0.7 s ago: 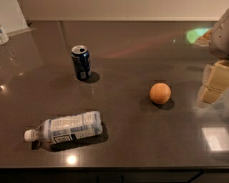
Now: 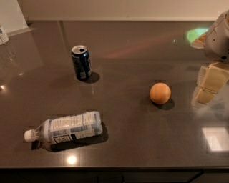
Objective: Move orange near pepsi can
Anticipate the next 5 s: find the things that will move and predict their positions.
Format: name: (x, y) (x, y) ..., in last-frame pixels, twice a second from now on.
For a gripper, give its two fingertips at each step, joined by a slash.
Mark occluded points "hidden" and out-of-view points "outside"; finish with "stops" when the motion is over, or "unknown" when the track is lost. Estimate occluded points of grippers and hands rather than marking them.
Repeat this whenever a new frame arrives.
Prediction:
orange: (160, 94) (160, 94) (160, 94) (160, 94) (160, 94) (160, 94) (159, 94) (152, 82) (144, 70) (132, 65) (121, 66)
robot gripper: (196, 105)/(192, 45) (187, 108)/(184, 52) (177, 110)/(175, 59) (169, 112)/(168, 65) (165, 114)/(165, 68) (161, 109)/(160, 76) (157, 103)/(156, 84) (149, 91)/(149, 73) (141, 79)/(141, 63) (129, 73)/(130, 58) (119, 74)/(121, 58)

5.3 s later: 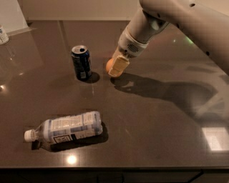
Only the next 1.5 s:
orange: (115, 68) (108, 70) (104, 71) (103, 72)
robot gripper: (113, 75)/(114, 60) (106, 77)/(108, 62) (102, 78)/(104, 64) (101, 80)/(103, 65)

